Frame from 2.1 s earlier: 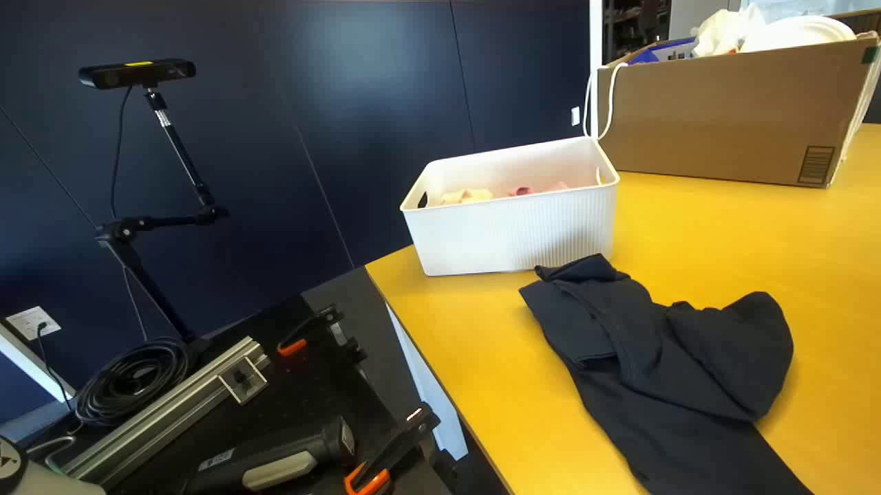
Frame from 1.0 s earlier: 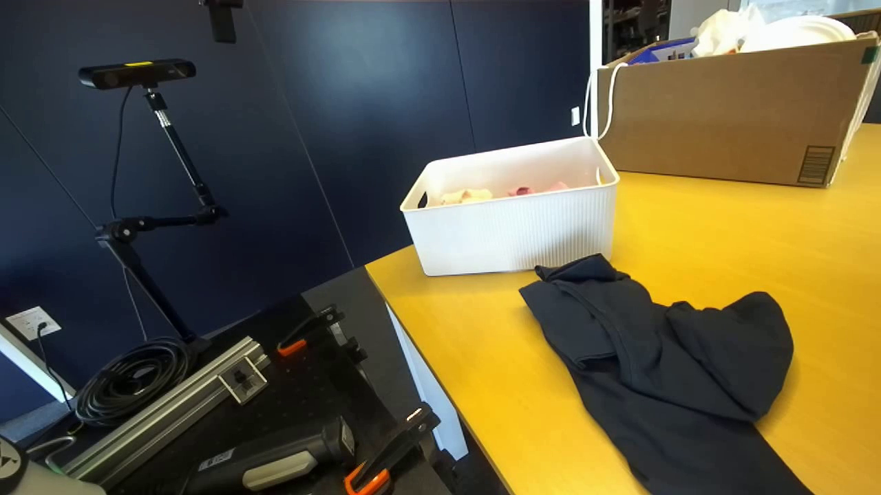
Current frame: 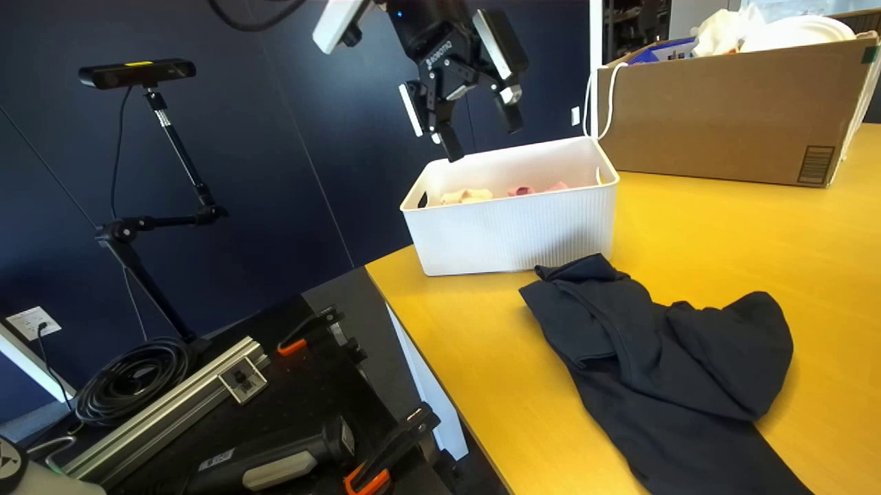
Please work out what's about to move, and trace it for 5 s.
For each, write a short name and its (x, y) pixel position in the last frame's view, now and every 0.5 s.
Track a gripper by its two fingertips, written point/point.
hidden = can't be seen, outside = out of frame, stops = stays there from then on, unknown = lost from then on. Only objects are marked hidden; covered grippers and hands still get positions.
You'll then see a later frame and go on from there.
gripper: (519, 129)/(463, 158) (560, 127)/(501, 150) (539, 184)/(482, 196) (539, 184)/(483, 195) (542, 182)/(481, 194) (558, 222)/(497, 231) (584, 261)/(517, 268) (615, 275)/(551, 286) (630, 290)/(565, 302) (659, 291)/(590, 306) (647, 262)/(583, 279)

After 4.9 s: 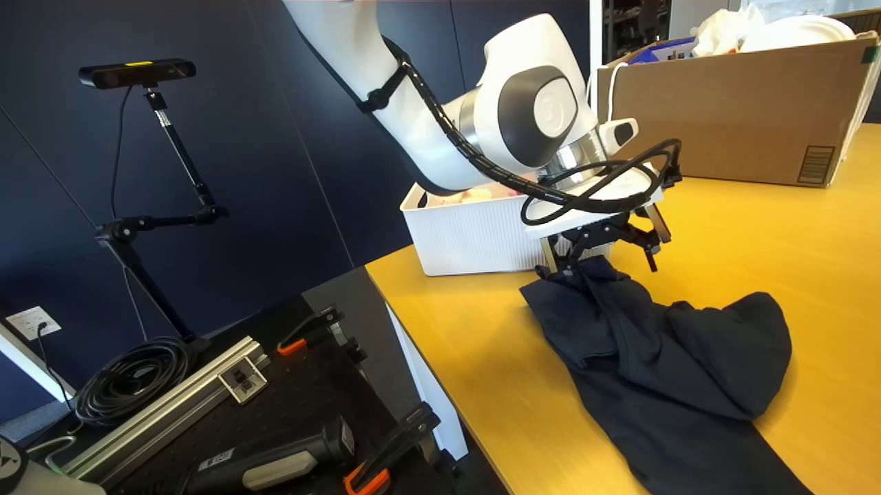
dark navy garment: (665, 371) (664, 371) (664, 371) (664, 371) (669, 370) (698, 365) (738, 365) (742, 367) stops
gripper: (651, 269)/(586, 285) (641, 267)/(579, 283) (628, 287)/(589, 295) (609, 299)/(605, 300) (647, 306)/(644, 307) (775, 259)/(771, 260) (880, 218)/(876, 220) outside outside/(879, 211) (802, 161)/(696, 194) (627, 228)/(551, 227)

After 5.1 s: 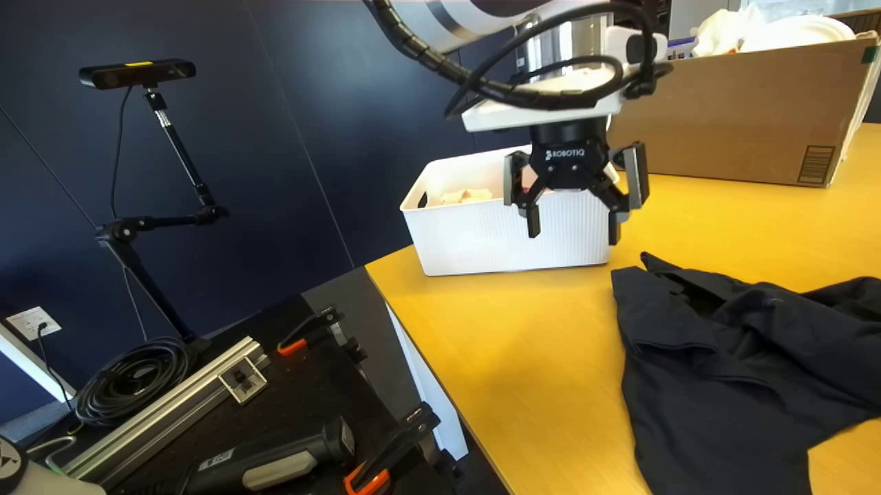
dark navy garment: (743, 371) (743, 371) (743, 371) (743, 371) (743, 371) (743, 371) (743, 371) (743, 371) (730, 364) (717, 358) (705, 351)
gripper: (615, 242)/(541, 237) (600, 325)/(535, 294) (622, 366)/(563, 323) (658, 375)/(599, 329) (682, 374)/(624, 330) (675, 356)/(625, 317) (658, 345)/(613, 310) (632, 354)/(617, 341) (624, 344)/(622, 342) (589, 262)/(587, 260) (507, 214)/(505, 213)

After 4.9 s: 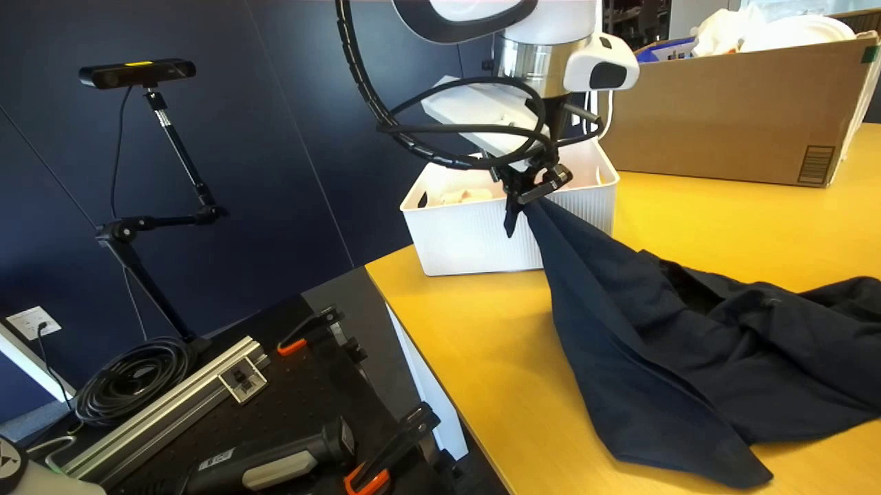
gripper: (515, 213)/(513, 212) (483, 229)/(471, 219) (525, 266)/(483, 231) (610, 313)/(542, 279) (653, 312)/(571, 295) (676, 335)/(588, 331) (666, 332)/(588, 343) (655, 364)/(580, 377) (686, 376)/(608, 391) (680, 338)/(612, 359) (665, 351)/(599, 371)

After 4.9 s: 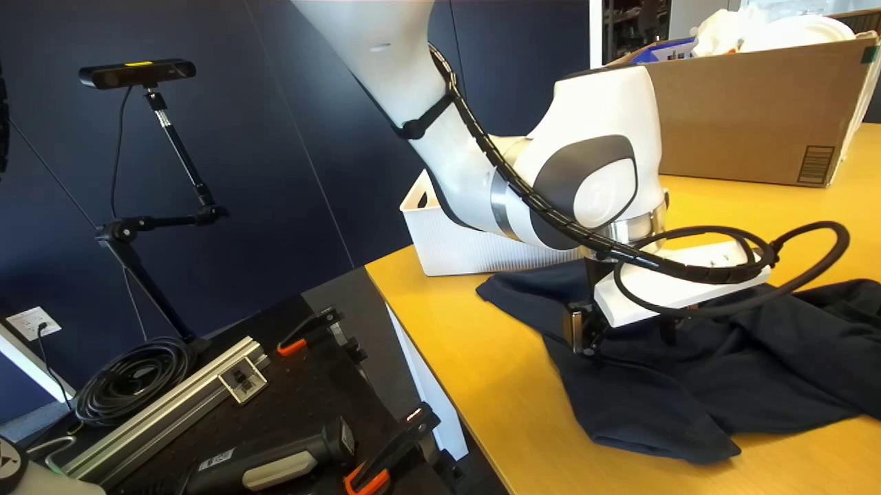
gripper: (666, 345)/(601, 365) (669, 366)/(601, 383) (652, 376)/(619, 384) (638, 381)/(635, 382) (663, 376)/(659, 377) (647, 359)/(643, 359) (628, 360)/(612, 362) (626, 366)/(602, 369) (641, 365)/(577, 373) (626, 375)/(590, 379) (617, 385)/(616, 385)

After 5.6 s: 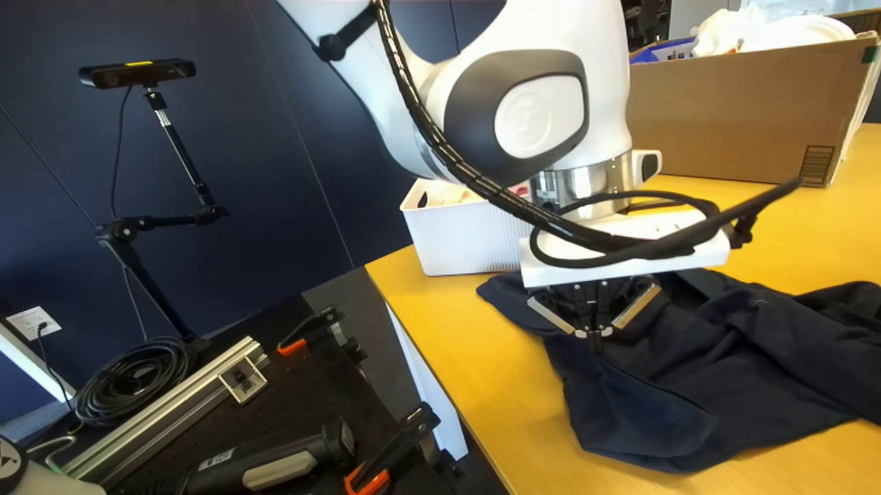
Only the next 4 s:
gripper: (597, 353)/(596, 353) (507, 320)/(506, 320) (476, 323)/(471, 322) (521, 338)/(475, 322) (646, 350)/(559, 320) (688, 362)/(601, 327) (643, 371)/(571, 341) (635, 388)/(569, 359) (639, 395)/(573, 367)

